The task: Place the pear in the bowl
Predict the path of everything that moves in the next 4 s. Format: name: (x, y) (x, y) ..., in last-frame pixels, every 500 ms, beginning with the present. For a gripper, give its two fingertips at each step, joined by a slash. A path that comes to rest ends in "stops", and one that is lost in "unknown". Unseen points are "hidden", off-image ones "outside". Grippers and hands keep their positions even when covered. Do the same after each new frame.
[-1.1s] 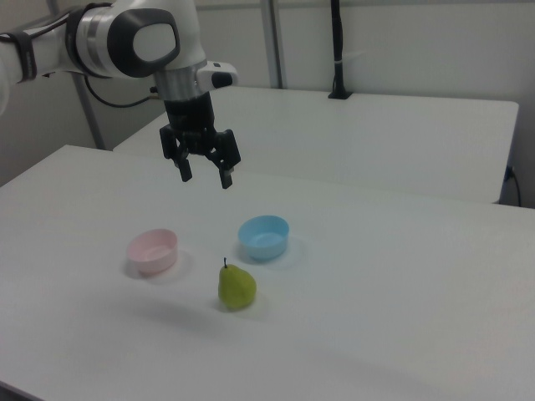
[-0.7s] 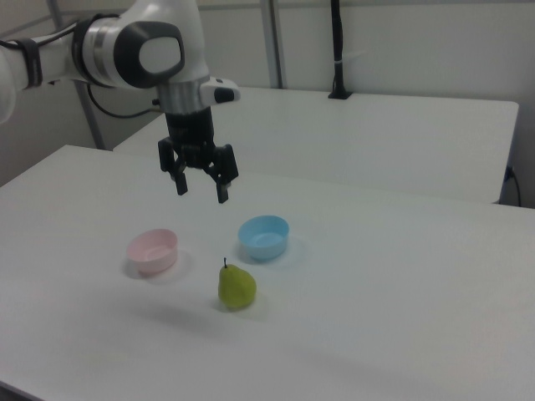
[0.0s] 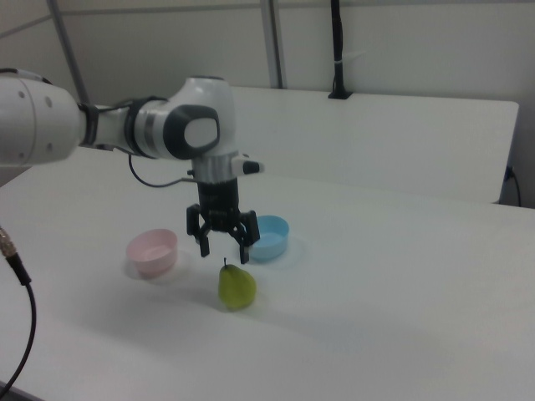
green pear: (237, 287) (237, 281) (238, 275) (209, 239) (175, 198) (158, 208) (148, 227) (149, 237) (149, 242)
gripper: (244, 264)/(208, 258) (256, 288)/(221, 285) (254, 286)/(224, 284) (244, 224)/(213, 222) (200, 196)/(170, 194) (155, 200)/(127, 199) (163, 235)/(135, 235) (166, 237)/(133, 238) (172, 191)/(136, 187)

